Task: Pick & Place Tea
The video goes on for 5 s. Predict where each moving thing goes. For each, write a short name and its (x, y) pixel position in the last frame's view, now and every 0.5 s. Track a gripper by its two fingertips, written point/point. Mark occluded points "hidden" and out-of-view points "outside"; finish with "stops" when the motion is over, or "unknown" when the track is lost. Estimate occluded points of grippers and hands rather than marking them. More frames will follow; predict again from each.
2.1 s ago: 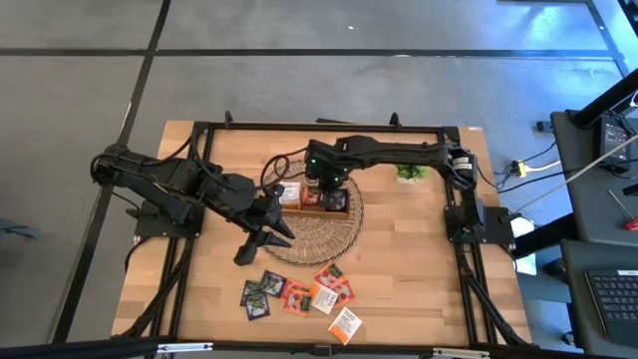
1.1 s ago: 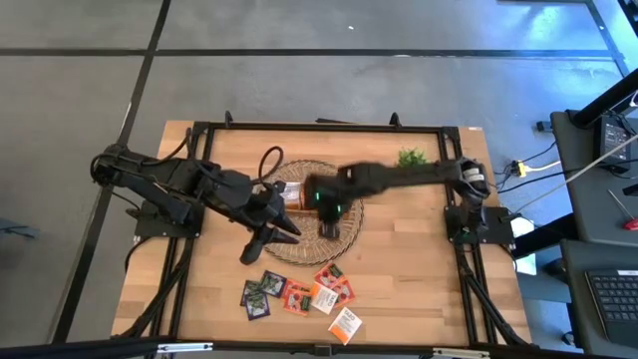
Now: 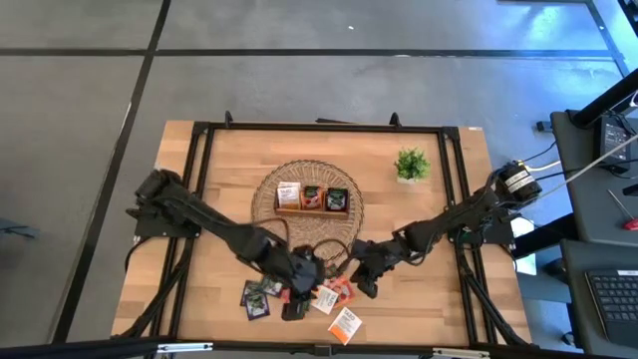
red tea packet: (330, 276) (330, 276) (330, 276) (329, 276) (329, 276) (328, 276) (328, 276) (329, 275) (327, 265) (318, 225) (313, 199)
robot's left gripper: (317, 291)/(316, 297) (321, 289)/(322, 295) (323, 287)/(324, 293) (324, 287)/(324, 293) (323, 289)/(324, 294) (322, 292)/(322, 298) (323, 291)/(323, 297) (323, 291)/(323, 296) (323, 274)/(323, 281) (308, 248)/(307, 255) (297, 241)/(296, 247)
robot's right gripper: (351, 282)/(351, 281) (348, 276)/(351, 269) (345, 271)/(349, 265) (336, 280)/(340, 275) (338, 278)/(343, 272) (340, 278)/(345, 273) (342, 277)/(343, 276) (342, 277)/(342, 277) (334, 270)/(334, 269) (327, 216)/(327, 216) (324, 193)/(324, 193)

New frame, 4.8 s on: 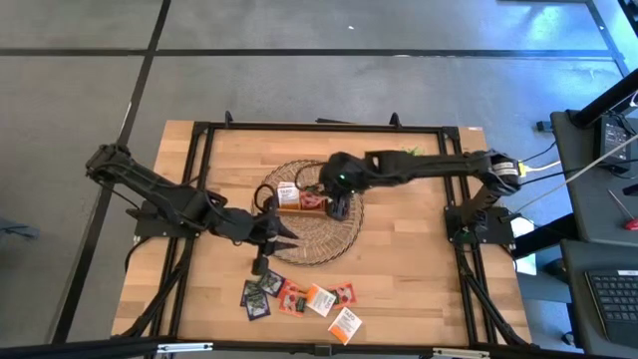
red tea packet: (293, 303) (293, 303) (293, 303) (293, 303) (293, 303) (293, 303) (295, 303) (300, 299) (306, 293) stops
red tea packet: (292, 292) (292, 292) (292, 292) (292, 292) (292, 292) (292, 292) (293, 292) (298, 288) (304, 283) stops
robot's left gripper: (299, 240)/(298, 247) (296, 242)/(295, 249) (297, 241)/(296, 248) (297, 241)/(296, 248) (285, 248)/(284, 254) (287, 284)/(287, 290) (284, 302)/(285, 308) (296, 303)/(297, 308) (300, 294)/(302, 299) (301, 293)/(303, 297) (303, 288)/(306, 293)
robot's right gripper: (322, 196)/(322, 195) (324, 192)/(324, 192) (322, 195)/(322, 194) (320, 195)/(321, 192) (316, 238)/(316, 232) (319, 283)/(318, 278) (321, 311)/(321, 307) (318, 304)/(322, 295) (319, 293)/(326, 283) (317, 294)/(323, 286) (317, 288)/(322, 282)

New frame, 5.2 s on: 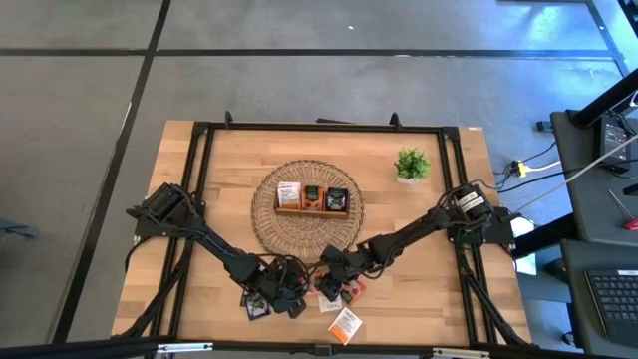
red tea packet: (309, 289) (310, 289) (311, 288) (312, 251) (314, 205) (312, 197) (314, 201) stops
robot's left gripper: (303, 288)/(306, 292) (303, 288)/(306, 292) (303, 288)/(305, 293) (293, 274)/(294, 280) (288, 267)/(288, 273) (280, 258)/(281, 264) stops
robot's right gripper: (320, 287)/(324, 282) (320, 284)/(322, 282) (321, 283)/(321, 282) (318, 261)/(319, 261) (323, 193)/(323, 193) (323, 189)/(323, 189) (325, 196)/(325, 196) (318, 197)/(319, 193) (318, 194)/(320, 187) (320, 202)/(321, 197) (326, 205)/(328, 200)

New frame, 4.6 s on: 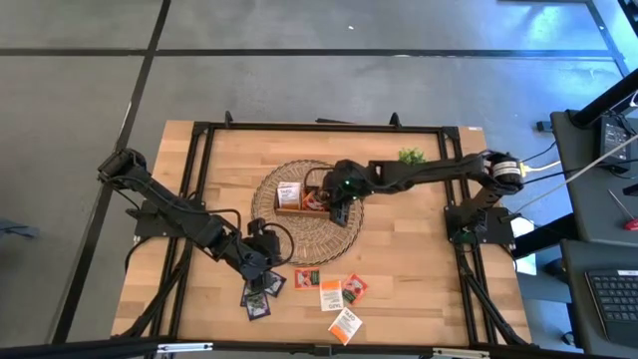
robot's left gripper: (281, 255)/(281, 261) (281, 253)/(282, 259) (282, 252)/(283, 258) (282, 252)/(283, 258) (282, 252)/(283, 258) (282, 251)/(283, 257) (283, 250)/(283, 256) (289, 250)/(290, 256) (306, 256)/(306, 262) (299, 282)/(300, 287) (298, 282)/(299, 287)
robot's right gripper: (321, 206)/(322, 200) (326, 205)/(328, 200) (323, 206)/(325, 201) (322, 204)/(322, 203) (322, 193)/(322, 193) (321, 199)/(321, 198) (319, 200)/(320, 194) (334, 221)/(336, 213) (352, 267)/(354, 261) (337, 272)/(340, 267) (318, 278)/(326, 270)

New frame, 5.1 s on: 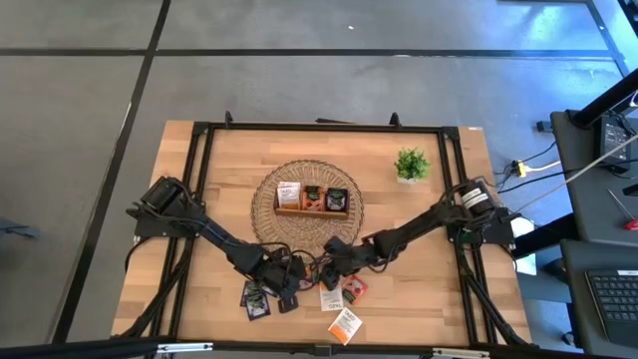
red tea packet: (307, 278) (309, 278) (309, 278) (310, 278) (314, 272) (324, 200) (314, 198) stops
robot's left gripper: (298, 282)/(299, 287) (299, 280)/(300, 285) (300, 279)/(301, 285) (301, 278)/(302, 283) (301, 280)/(302, 285) (281, 266)/(281, 272) (270, 247)/(269, 254) (268, 243)/(267, 249) (269, 242)/(268, 248) (269, 242)/(268, 248) (282, 258)/(281, 265)
robot's right gripper: (317, 279)/(324, 271) (316, 278)/(324, 272) (318, 277)/(323, 273) (319, 274)/(320, 273) (323, 272)/(323, 272) (334, 200)/(334, 200) (324, 189)/(324, 189) (320, 192)/(321, 191) (319, 193)/(319, 191) (318, 202)/(319, 195) (329, 267)/(329, 260)

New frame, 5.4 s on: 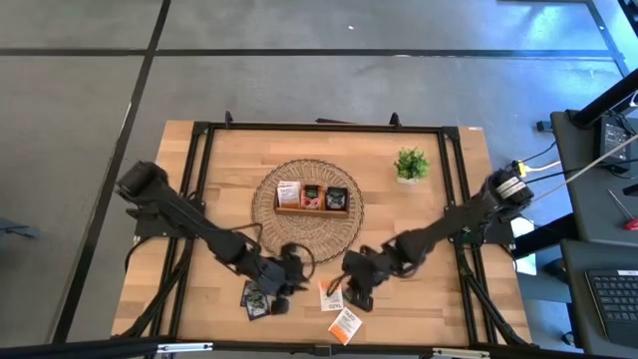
white and orange tea packet: (331, 295) (331, 295) (331, 294) (333, 290) (335, 285) (338, 267) (353, 213) (354, 183) (340, 186) (328, 189) (325, 194)
robot's left gripper: (308, 283)/(307, 289) (325, 302)/(325, 308) (324, 301)/(324, 306) (327, 294)/(328, 299) (327, 294)/(328, 299) (330, 295)/(331, 300) (330, 279)/(329, 286) (322, 212)/(322, 218) (320, 206)/(319, 219) (320, 202)/(319, 214) (314, 199)/(312, 211)
robot's right gripper: (347, 291)/(348, 285) (341, 301)/(344, 294) (340, 303)/(347, 296) (337, 305)/(343, 300) (340, 303)/(342, 301) (340, 295)/(340, 295) (350, 226)/(350, 225) (348, 198)/(348, 198) (326, 204)/(326, 203) (324, 208)/(324, 208) (322, 212)/(322, 211)

